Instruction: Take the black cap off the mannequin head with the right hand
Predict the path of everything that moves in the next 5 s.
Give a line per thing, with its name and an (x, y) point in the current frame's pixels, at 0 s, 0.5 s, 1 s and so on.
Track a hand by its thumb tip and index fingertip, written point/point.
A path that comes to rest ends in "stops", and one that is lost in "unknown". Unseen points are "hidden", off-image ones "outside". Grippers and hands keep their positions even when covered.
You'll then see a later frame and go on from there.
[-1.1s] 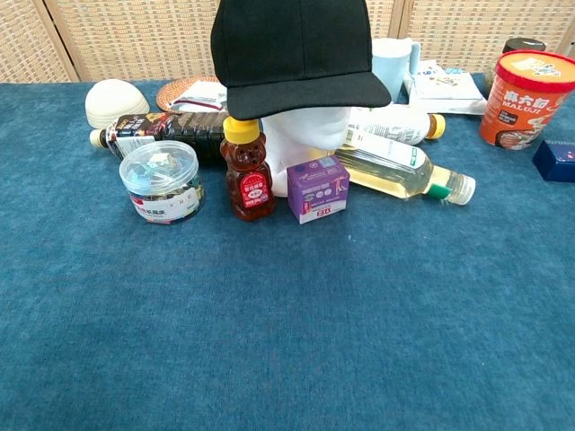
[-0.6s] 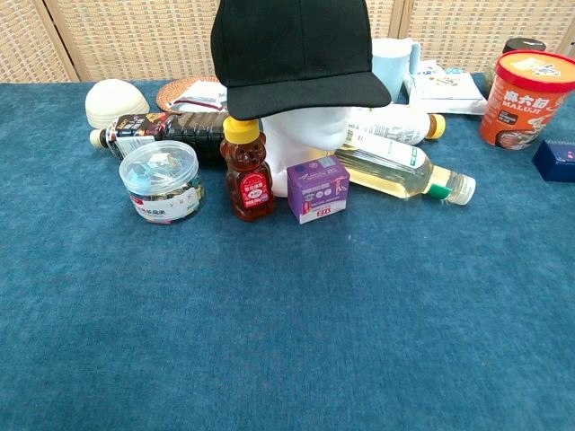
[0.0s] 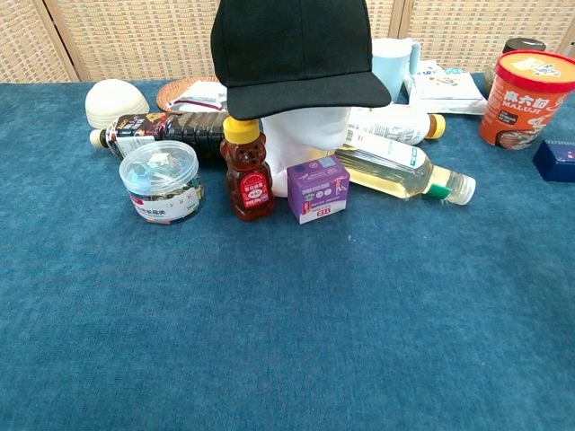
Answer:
black baseball cap: (296, 52) (296, 52) (296, 52) (295, 45) (292, 28) (295, 6) hidden hidden (453, 52) (452, 84) (470, 143)
right robot hand: outside (498, 169)/(439, 41) (403, 151)/(350, 37) (345, 128)/(305, 42) (326, 74)/(305, 38) outside outside outside (476, 31)/(458, 0) (474, 110)/(416, 19) outside

